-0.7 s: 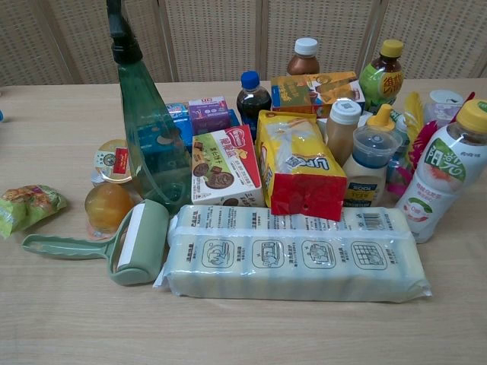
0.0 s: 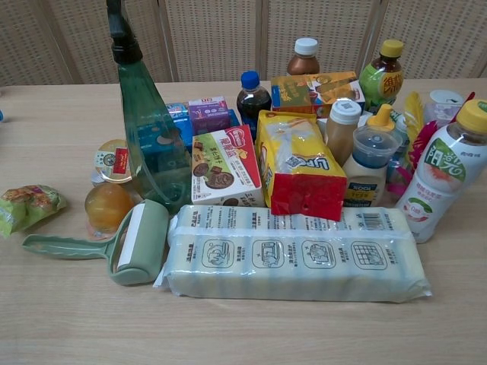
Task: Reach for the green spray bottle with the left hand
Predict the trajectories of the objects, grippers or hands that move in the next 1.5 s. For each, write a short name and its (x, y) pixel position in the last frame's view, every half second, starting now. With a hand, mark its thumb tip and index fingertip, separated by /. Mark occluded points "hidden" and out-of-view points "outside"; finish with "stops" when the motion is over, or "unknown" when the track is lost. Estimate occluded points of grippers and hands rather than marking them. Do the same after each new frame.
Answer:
green spray bottle: (152, 128) (152, 128) (148, 130) (142, 134)
green lint roller: (118, 243) (118, 243) (113, 250) (107, 261)
five-fingered robot hand: outside (114, 139)/(113, 73) (183, 108)/(173, 70) (185, 93)/(174, 84)

